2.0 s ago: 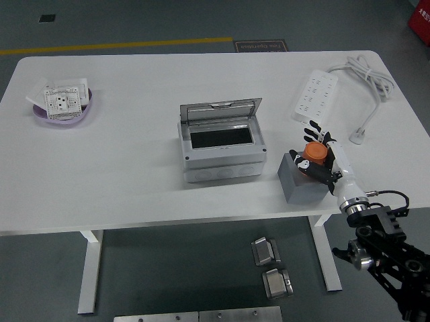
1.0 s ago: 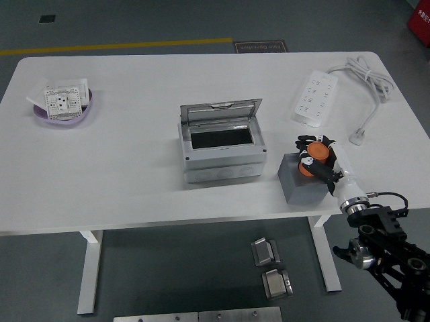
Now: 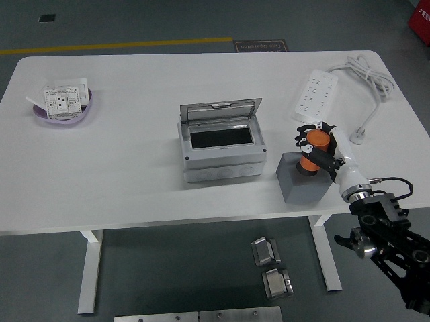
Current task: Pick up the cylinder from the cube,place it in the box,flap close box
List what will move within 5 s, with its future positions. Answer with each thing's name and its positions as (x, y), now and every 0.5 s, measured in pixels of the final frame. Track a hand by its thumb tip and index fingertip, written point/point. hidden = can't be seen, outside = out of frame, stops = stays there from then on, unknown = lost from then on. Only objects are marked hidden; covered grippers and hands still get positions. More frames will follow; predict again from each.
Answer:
orange cylinder: (314, 150) (293, 130) (262, 122) (240, 126) (235, 127) (237, 126) (237, 125) (237, 130) hidden hidden hidden
white and black robot hand: (302, 142)/(298, 129) (275, 123)/(271, 111) (241, 120)/(235, 110) (219, 125)/(212, 119) (214, 128)/(208, 123) (216, 128)/(210, 122) (216, 127)/(210, 123) (212, 130)/(205, 105) (210, 139)/(204, 98) (209, 141)/(204, 97) (212, 121)/(206, 74)

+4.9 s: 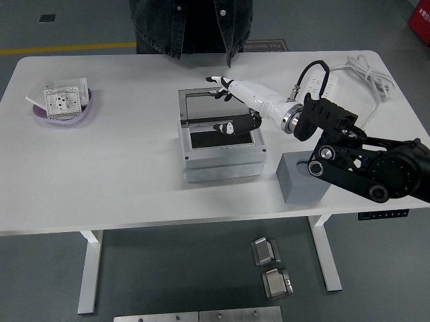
transparent hinged box lid: (218, 104) (218, 104) (218, 104) (218, 106) (219, 112) (220, 124) (221, 130) stops
white and black robot hand: (214, 127)/(206, 78) (203, 96)/(205, 56) (212, 101)/(217, 70) (217, 112)/(222, 85) (215, 131)/(216, 102) (215, 144)/(216, 114) (244, 130)/(249, 99) (319, 112)/(322, 75) outside outside outside

